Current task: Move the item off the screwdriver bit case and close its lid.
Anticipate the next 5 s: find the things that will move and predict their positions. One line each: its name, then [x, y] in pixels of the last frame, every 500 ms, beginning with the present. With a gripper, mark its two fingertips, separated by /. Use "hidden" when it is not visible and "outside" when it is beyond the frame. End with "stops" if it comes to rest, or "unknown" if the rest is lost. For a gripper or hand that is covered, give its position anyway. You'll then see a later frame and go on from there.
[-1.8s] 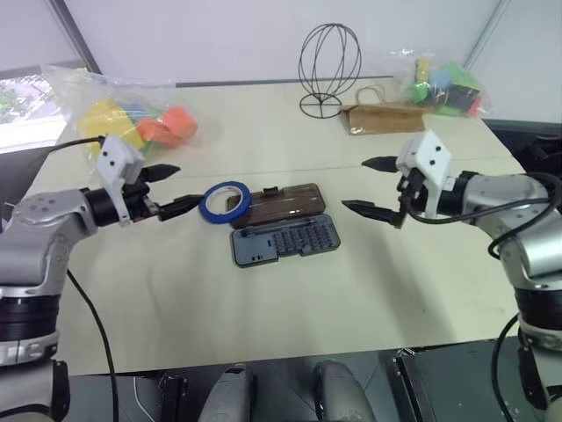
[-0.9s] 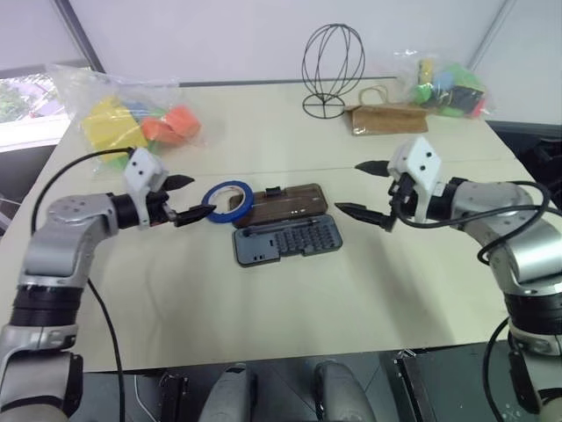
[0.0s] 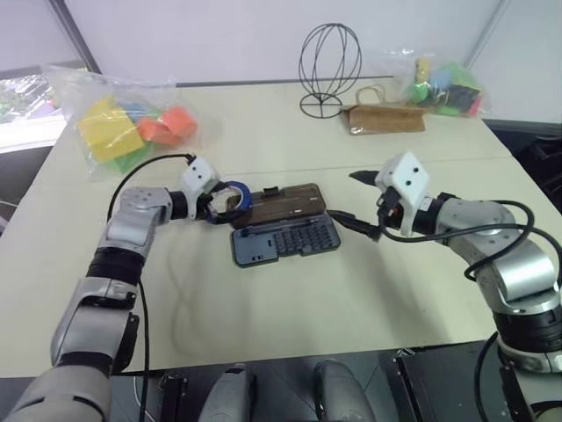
blue tape roll: [227, 202] [227, 202] [221, 195] [193, 180] [106, 212] [64, 242] [63, 248] [58, 254] stops
screwdriver bit case with translucent lid: [284, 225] [284, 225] [286, 230] [287, 232] [287, 232] [287, 232] [285, 232] [282, 233] [281, 233] [293, 243] [302, 248]
left gripper: [231, 185]/[246, 212] [234, 193]/[249, 221] [234, 199]/[243, 211] [212, 187]/[219, 192] [130, 208]/[138, 211] [77, 230]/[102, 231] [117, 226]/[148, 233] [190, 218]/[218, 235] [217, 212]/[244, 234] [193, 195]/[223, 214] [176, 180]/[209, 195]
right gripper: [348, 175]/[325, 211] [346, 175]/[323, 211] [346, 175]/[323, 211] [345, 175]/[322, 212] [334, 182]/[313, 219] [325, 185]/[308, 223] [324, 177]/[307, 209] [324, 164]/[306, 187] [318, 174]/[301, 193] [314, 194]/[305, 204] [320, 199]/[316, 204]

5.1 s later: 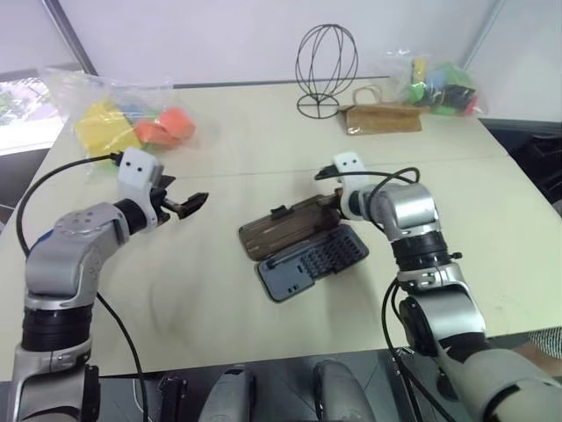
screwdriver bit case with translucent lid: [303, 248] [304, 258] [305, 258] [308, 261] stops
left gripper: [176, 178]/[209, 193] [189, 176]/[220, 193] [195, 178]/[225, 194] [196, 179]/[226, 196] [204, 181]/[233, 200] [231, 186]/[256, 210] [257, 205]/[264, 213] [271, 264]/[273, 268] [274, 288]/[275, 292] [280, 288]/[281, 292] [282, 286]/[283, 289]
right gripper: [321, 199]/[318, 203] [337, 215]/[335, 220] [338, 215]/[336, 220] [340, 214]/[339, 221] [344, 197]/[330, 214] [344, 178]/[315, 193] [343, 173]/[311, 187] [341, 172]/[312, 189] [341, 183]/[315, 205] [328, 186]/[313, 213] [326, 198]/[316, 225]

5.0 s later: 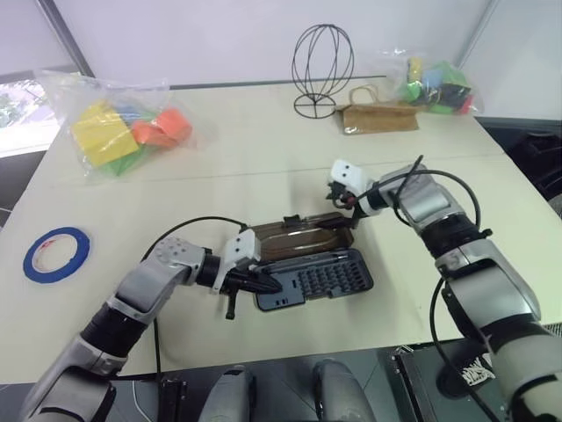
screwdriver bit case with translucent lid: [308, 261] [306, 261] [306, 261] [306, 262] [306, 262] [305, 256] [297, 253] stops
left gripper: [282, 286]/[283, 289] [280, 285]/[281, 288] [280, 284]/[281, 287] [280, 283]/[281, 286] [280, 281]/[281, 285] [277, 267]/[278, 270] [241, 188]/[243, 191] [228, 208]/[229, 211] [246, 248]/[247, 251] [256, 264]/[256, 267] [258, 265]/[259, 269]
right gripper: [326, 198]/[316, 225] [324, 205]/[314, 215] [321, 209]/[314, 217] [319, 213]/[314, 219] [317, 216]/[314, 221] [320, 211]/[318, 216] [313, 208]/[312, 213] [311, 208]/[321, 231] [323, 201]/[320, 230] [326, 199]/[317, 229] [324, 207]/[318, 225]

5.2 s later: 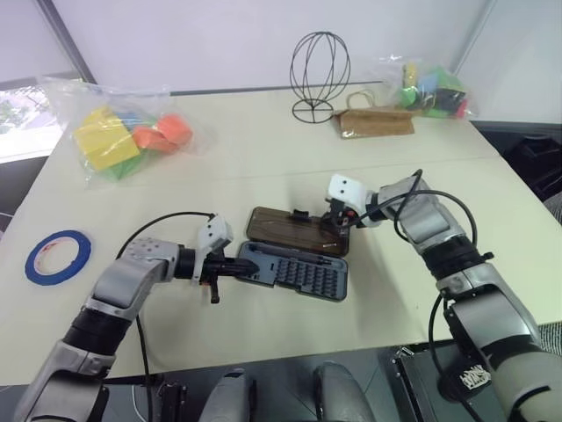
screwdriver bit case with translucent lid: [294, 254] [293, 252] [291, 250] [291, 250] [290, 248] [288, 243] [282, 236] [279, 236] stops
left gripper: [259, 266]/[260, 270] [260, 264]/[261, 268] [262, 261]/[263, 264] [263, 259]/[263, 263] [263, 259]/[264, 262] [264, 258]/[265, 261] [265, 258]/[266, 261] [264, 254]/[265, 257] [238, 193]/[240, 196] [236, 186]/[238, 190] [247, 205]/[249, 209]
right gripper: [324, 212]/[320, 222] [311, 211]/[309, 216] [303, 201]/[304, 212] [320, 197]/[319, 219] [331, 199]/[324, 218] [333, 208]/[330, 213] [317, 190]/[319, 195] [313, 188]/[315, 193] [312, 188]/[314, 193] [311, 188]/[313, 194] [324, 184]/[322, 200]

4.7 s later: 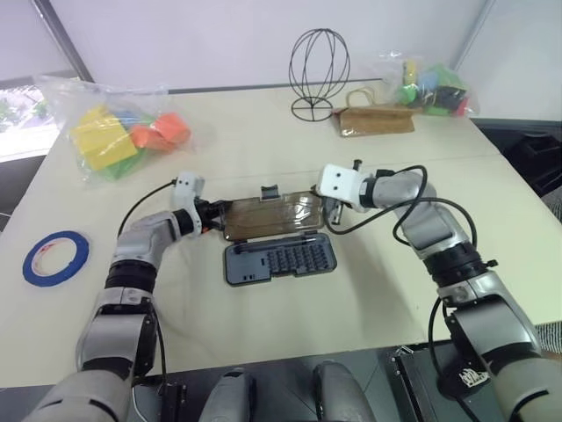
screwdriver bit case with translucent lid: [278, 237] [278, 239] [278, 241] [283, 251] [288, 261] [288, 261] [288, 261] [288, 261] [283, 262] [275, 261] [275, 261]
left gripper: [247, 203]/[249, 207] [247, 206]/[249, 210] [248, 209]/[249, 213] [251, 232]/[252, 235] [256, 258]/[257, 261] [268, 246]/[269, 250] [280, 235]/[280, 238] [291, 228]/[292, 230] [285, 234]/[286, 237] [277, 236]/[278, 240] [277, 236]/[278, 240]
right gripper: [311, 188]/[313, 194] [332, 182]/[327, 203] [354, 175]/[341, 212] [369, 181]/[351, 218] [380, 178]/[359, 212] [346, 213]/[332, 236] [311, 248]/[305, 260] [283, 275]/[282, 280] [282, 276]/[281, 280] [278, 273]/[277, 278] [276, 273]/[275, 277]

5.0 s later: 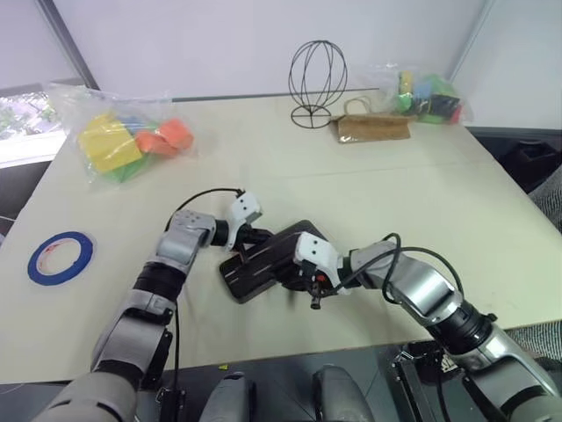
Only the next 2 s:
blue tape roll: [61, 257] [55, 262] [53, 266] [52, 269] [56, 260]
screwdriver bit case with translucent lid: [275, 261] [270, 261] [266, 264] [263, 266] [271, 255]
left gripper: [277, 236]/[278, 240] [278, 234]/[279, 237] [274, 236]/[275, 239] [272, 237]/[273, 241] [250, 208]/[251, 211]
right gripper: [276, 273]/[275, 277] [272, 274]/[271, 279] [268, 276]/[267, 281] [266, 278]/[265, 282] [312, 258]/[311, 261]

